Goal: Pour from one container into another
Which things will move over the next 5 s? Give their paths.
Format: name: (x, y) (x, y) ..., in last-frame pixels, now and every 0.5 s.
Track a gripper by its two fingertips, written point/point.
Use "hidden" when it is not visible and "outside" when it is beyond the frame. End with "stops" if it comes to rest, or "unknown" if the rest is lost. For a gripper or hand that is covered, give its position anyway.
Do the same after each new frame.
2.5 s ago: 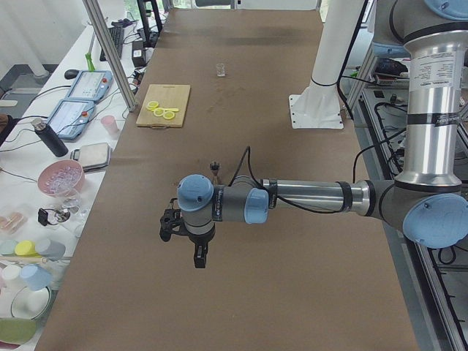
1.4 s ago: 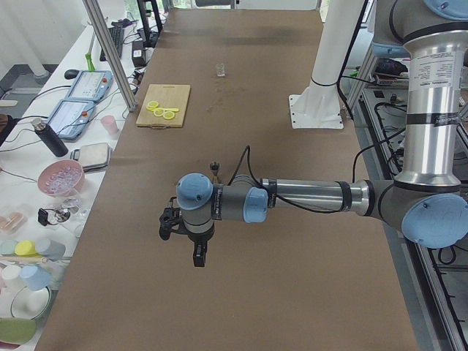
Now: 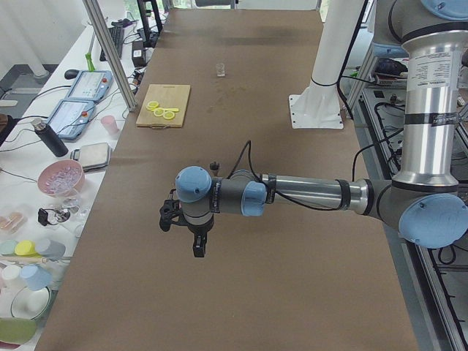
robot's left gripper: (202, 252)/(206, 226) (202, 253)/(206, 227) (203, 253)/(206, 227) (205, 252)/(207, 226) (205, 251)/(207, 225) (205, 251)/(207, 225) (208, 248)/(210, 222) (216, 229)/(214, 205) (224, 196)/(221, 175) (235, 168)/(232, 149) (241, 147)/(237, 128)
robot's right gripper: (238, 7)/(238, 0) (236, 6)/outside (232, 8)/(231, 2) (227, 11)/(225, 6) (226, 16)/(222, 11) (227, 20)/(221, 16) (227, 20)/(219, 16) (229, 22)/(218, 18) (234, 28)/(222, 25) (237, 36)/(224, 34) (231, 39)/(218, 37)

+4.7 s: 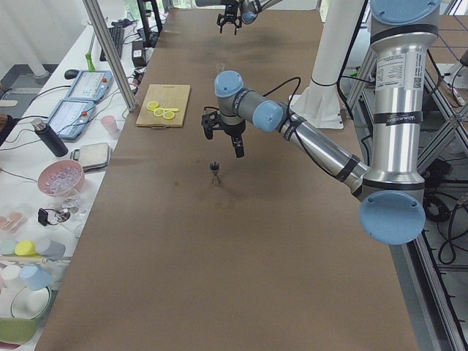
robot's left gripper: (239, 157)/(235, 138) (243, 144)/(239, 126) (250, 152)/(246, 135) (247, 160)/(245, 143) (235, 165)/(235, 147) (228, 172)/(228, 154) (220, 172)/(221, 154) (222, 178)/(223, 161) (218, 179)/(219, 162) (215, 181)/(216, 165) (215, 181)/(215, 166)
robot's right gripper: (235, 38)/(222, 36) (229, 40)/(216, 38) (226, 40)/(212, 38) (228, 41)/(214, 39) (229, 42)/(215, 41) (232, 47)/(218, 45) (234, 51)/(220, 50) (233, 56)/(220, 56) (230, 59)/(217, 60) (229, 61)/(216, 63) (227, 63)/(214, 64)

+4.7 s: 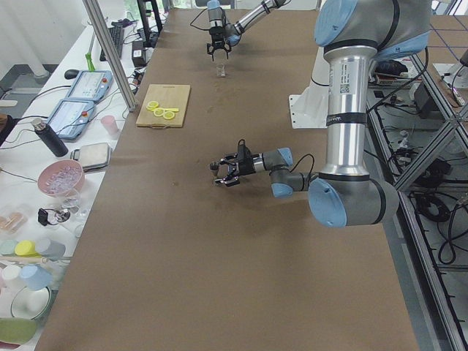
steel jigger: (215, 173) (215, 173) (215, 173) (215, 166) (216, 152) (219, 134) (226, 112) (229, 101) (230, 96) (231, 92) (232, 89)
robot's left gripper: (215, 181)/(215, 165) (214, 181)/(215, 166) (212, 179)/(213, 170) (212, 175)/(212, 171) (212, 156)/(213, 153) (215, 140)/(216, 137) (223, 113)/(225, 111) (227, 104)/(230, 102) (226, 99)/(229, 97) (227, 96)/(229, 94) (230, 90)/(233, 89)
robot's right gripper: (228, 62)/(215, 64) (227, 63)/(214, 65) (229, 66)/(216, 67) (229, 67)/(216, 68) (228, 67)/(215, 68) (229, 66)/(216, 67) (230, 66)/(216, 67) (229, 67)/(215, 68) (228, 68)/(215, 69) (228, 71)/(215, 72) (227, 72)/(214, 73)

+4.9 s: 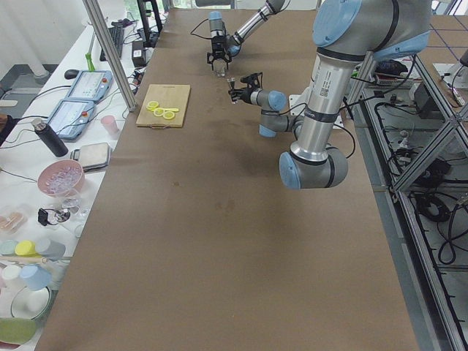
steel jigger: (233, 90) (231, 86) (230, 82) stops
small clear glass cup: (220, 69) (220, 69) (220, 69) (220, 69) (220, 69) (220, 69) (220, 69) (221, 69) (219, 67) (217, 62) (213, 51)
robot's left gripper: (229, 93)/(232, 92) (229, 82)/(232, 81) (226, 84)/(229, 83) stops
robot's right gripper: (227, 72)/(214, 73) (227, 73)/(214, 74) (227, 74)/(215, 75) (227, 75)/(216, 75) (227, 75)/(216, 76) (227, 75)/(216, 76) (227, 75)/(217, 76) (226, 76)/(218, 77) (226, 76)/(218, 76) (221, 70)/(214, 70) (215, 58)/(207, 58)

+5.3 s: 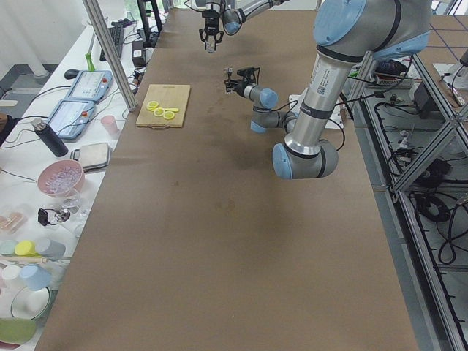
small clear glass cup: (211, 45) (214, 46) (217, 47) (220, 48) (220, 49) (220, 50) (221, 50) (221, 50) (224, 52) (224, 53) (223, 55)
robot's right gripper: (215, 53)/(207, 52) (216, 52)/(208, 51) (221, 57)/(213, 54) (223, 58)/(215, 56) (224, 58)/(215, 57) (225, 60)/(217, 58) (225, 59)/(217, 58) (226, 59)/(218, 58) (230, 60)/(221, 60) stops

